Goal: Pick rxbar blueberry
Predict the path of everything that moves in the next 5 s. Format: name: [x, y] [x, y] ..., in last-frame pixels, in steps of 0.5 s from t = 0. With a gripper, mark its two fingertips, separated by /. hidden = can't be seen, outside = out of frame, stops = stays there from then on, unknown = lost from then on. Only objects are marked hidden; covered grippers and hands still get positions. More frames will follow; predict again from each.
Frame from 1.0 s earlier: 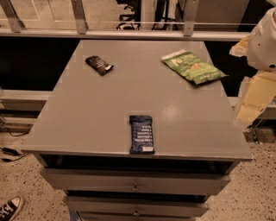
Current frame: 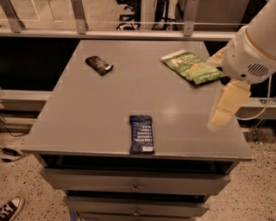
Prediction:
blue RXBAR blueberry bar: [141, 134] [141, 134] [141, 134] [141, 134] [141, 134] [142, 136] [144, 143] [144, 143] [142, 134] [144, 102] [146, 69]
robot gripper: [208, 63]/[213, 128] [186, 74]/[192, 134] [161, 86]/[168, 143] [149, 91]/[155, 146] [141, 98]/[146, 145] [137, 108]/[140, 138] [134, 123]/[137, 126] [134, 123]/[137, 126] [135, 111]/[138, 114] [137, 80]/[141, 84] [140, 50]/[144, 54]

